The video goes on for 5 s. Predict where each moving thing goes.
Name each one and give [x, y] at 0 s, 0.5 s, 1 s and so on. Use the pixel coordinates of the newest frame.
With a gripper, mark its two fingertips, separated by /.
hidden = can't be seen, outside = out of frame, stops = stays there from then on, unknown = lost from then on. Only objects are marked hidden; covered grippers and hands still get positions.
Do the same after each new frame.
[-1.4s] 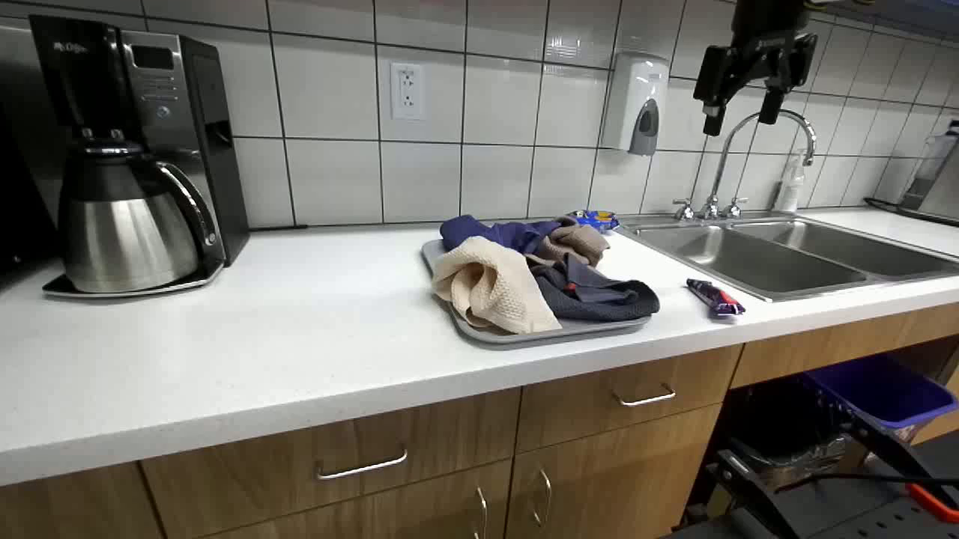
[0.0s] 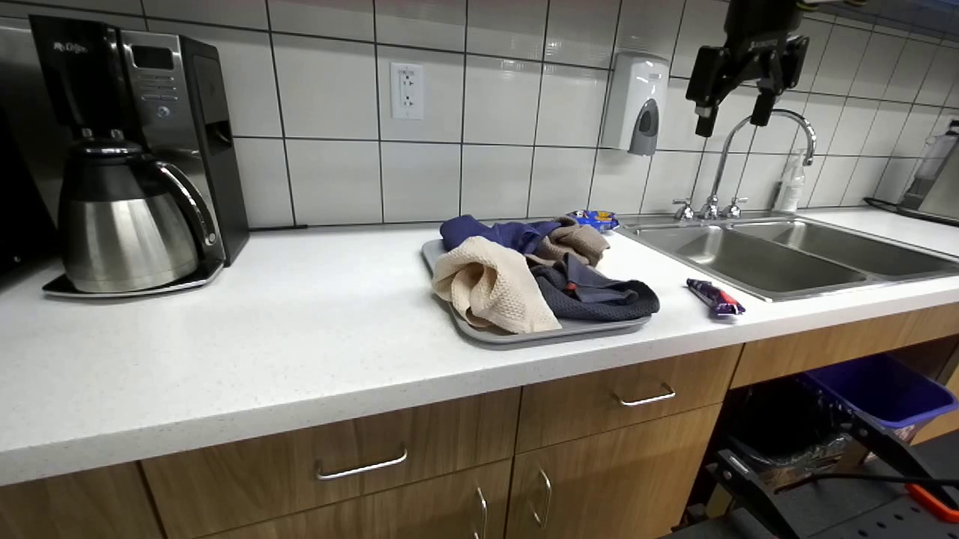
gripper: [755, 124]/[707, 135] [724, 130]/[677, 139] [676, 139]/[628, 149] [624, 157]/[572, 166] [585, 168]/[531, 179] [557, 182]/[502, 193] [538, 206]/[480, 216] [530, 229]/[473, 240] [519, 245]/[462, 256] [525, 259]/[469, 271] [516, 272]/[475, 281]

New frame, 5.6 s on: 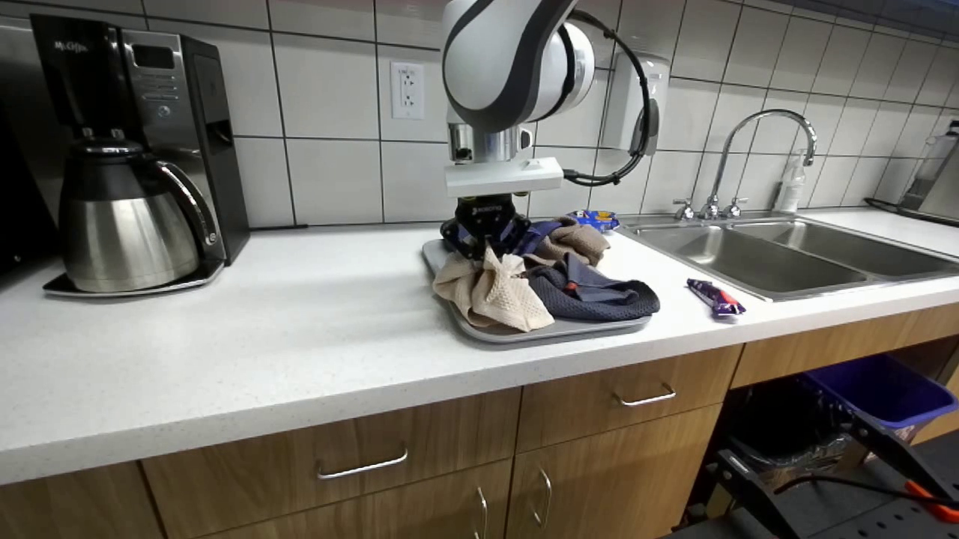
cream waffle towel: [490, 289] [474, 271] [459, 254] [435, 244] [389, 240] [346, 243] [308, 263] [283, 292] [275, 307] [268, 314] [265, 317]
gripper: [491, 280]/[487, 280] [486, 261]/[482, 261] [467, 232]/[464, 232] [434, 215]/[430, 215] [398, 203]/[394, 204] [358, 200]/[353, 201] [319, 220]/[314, 221] [294, 254]/[289, 255] [287, 285]/[283, 286] [297, 277]/[257, 289] [313, 250]/[245, 267]

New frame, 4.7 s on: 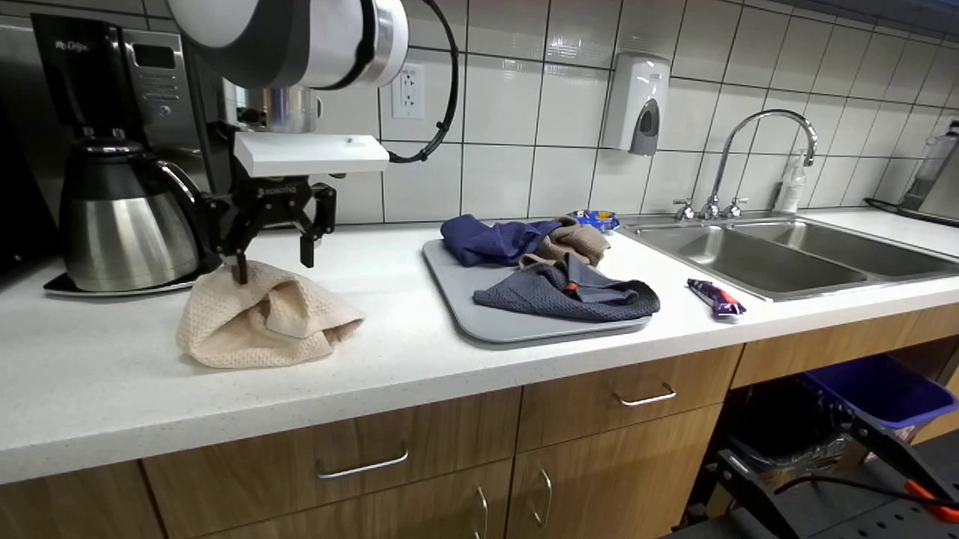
gripper: [303, 265]/[246, 280] [327, 240]/[262, 256] [365, 227]/[308, 242] [397, 220]/[343, 233] [420, 215]/[369, 227] [458, 214]/[410, 225] [488, 214]/[443, 222] [503, 212]/[460, 220] [512, 210]/[470, 216] [519, 214]/[478, 218] [520, 221]/[479, 225]

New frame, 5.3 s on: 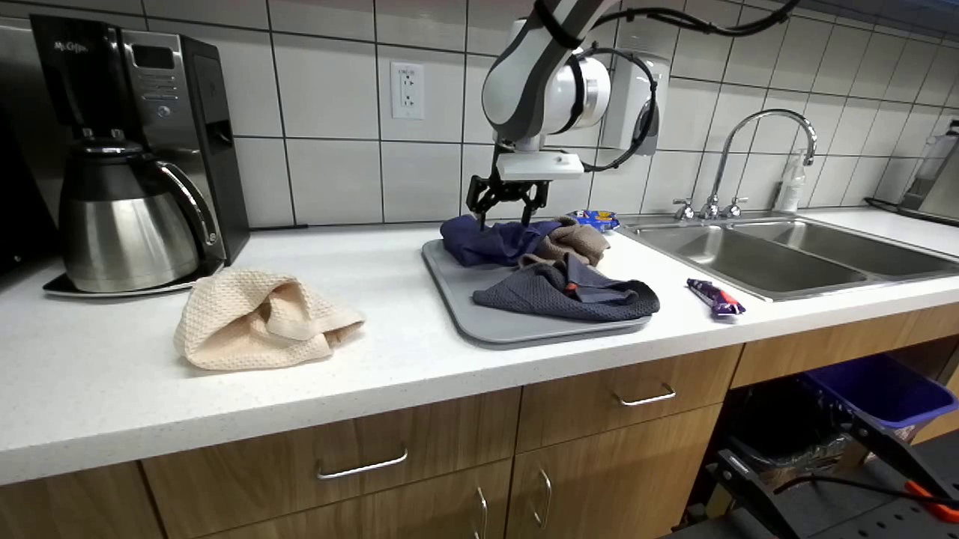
navy blue towel: [494, 241] [494, 241] [494, 241] [493, 241] [490, 241] [489, 239] [477, 238] [465, 236] [450, 234] [424, 232] [396, 230]
gripper: [522, 225]/[483, 230] [520, 237]/[481, 242] [516, 245]/[478, 250] [507, 252]/[482, 255] [496, 252]/[490, 253] [494, 251]/[489, 251] [486, 240]/[481, 240] [474, 225]/[469, 226] [456, 215]/[450, 216] [424, 211]/[418, 212] [393, 206]/[387, 208]

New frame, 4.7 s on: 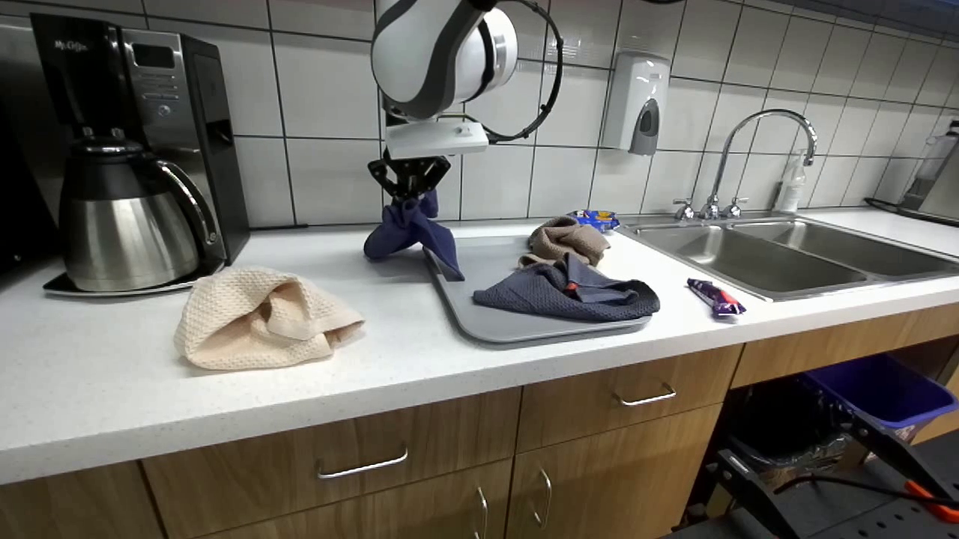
navy blue towel: [414, 232] [387, 230] [358, 230] [327, 231] [309, 237] [311, 250] [318, 264] stops
gripper: [412, 211]/[406, 212] [385, 204]/[378, 206] [354, 205]/[347, 206] [323, 204]/[316, 205] [302, 210]/[295, 212] [312, 219]/[291, 224] [334, 204]/[284, 215] [357, 200]/[307, 211] [388, 199]/[342, 210] [425, 198]/[380, 210] [465, 199]/[421, 209]

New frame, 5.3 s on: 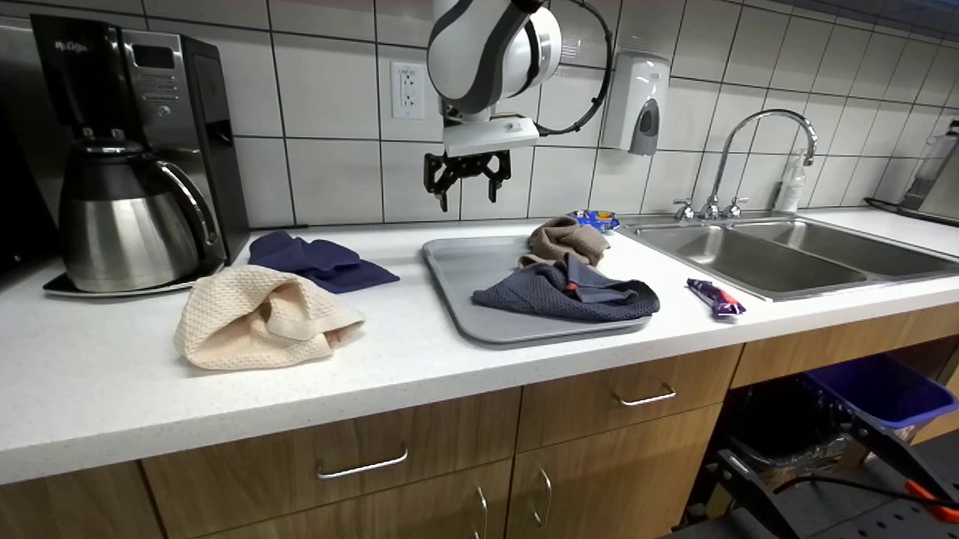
brown towel: [566, 244] [566, 244] [566, 244] [566, 244] [566, 244] [566, 246] [565, 247] [563, 247] [570, 246] [589, 243] [610, 246]
gripper: [489, 200]/[445, 210] [528, 205]/[486, 214] [558, 208]/[516, 217] [584, 216]/[543, 224] [600, 229]/[558, 238] [606, 237]/[565, 246] [599, 242]/[562, 249] [583, 249]/[570, 252] [583, 246]/[579, 246] [604, 237]/[601, 238] [637, 235]/[634, 236]

